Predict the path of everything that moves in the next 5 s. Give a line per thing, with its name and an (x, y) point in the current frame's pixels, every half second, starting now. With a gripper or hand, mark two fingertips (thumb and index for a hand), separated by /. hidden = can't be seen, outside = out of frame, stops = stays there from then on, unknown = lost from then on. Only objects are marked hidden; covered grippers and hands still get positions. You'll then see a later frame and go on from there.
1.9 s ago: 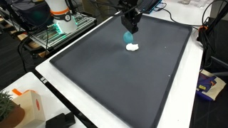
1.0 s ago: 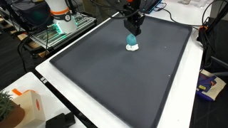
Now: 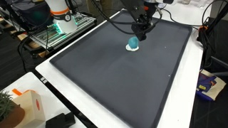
teal spoon-like utensil: (134, 42) (131, 40) (121, 21) (114, 8) hidden hidden hidden hidden hidden hidden hidden
gripper: (141, 36)/(137, 30) (138, 35)/(135, 29) (129, 10)/(126, 4) (115, 1)/outside outside outside (112, 15)/(109, 3) (102, 21)/(99, 12) (112, 19)/(113, 9) (117, 23)/(123, 15) (118, 22)/(124, 14)

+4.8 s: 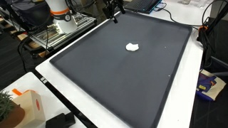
gripper: (117, 23)/(124, 14) (122, 16)/(128, 8) (125, 16)/(130, 8) (123, 29)/(129, 21) (129, 28)/(133, 20) (133, 27)/(133, 18) (127, 37)/(127, 28) (123, 39)/(124, 31) (124, 37)/(124, 30) (125, 36)/(125, 29) (126, 36)/(126, 30)

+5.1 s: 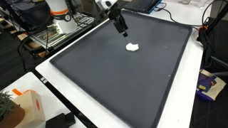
gripper: (127, 36)/(127, 29) (130, 35)/(130, 27) (130, 36)/(132, 28) (130, 36)/(134, 28) (129, 40)/(134, 31) (127, 42)/(133, 34) (132, 35)/(138, 27) (132, 36)/(138, 28) (133, 32)/(138, 26) (139, 30)/(144, 24) (141, 33)/(146, 28)

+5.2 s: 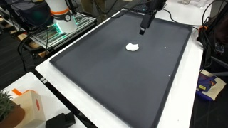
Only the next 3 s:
human hand: outside outside outside outside (213, 61)/(217, 63) (215, 64)/(222, 67) outside
gripper: (141, 34)/(146, 28) (143, 37)/(148, 30) (140, 36)/(147, 28) (140, 40)/(149, 31) (139, 42)/(148, 34) (136, 45)/(145, 38) (137, 47)/(145, 40)

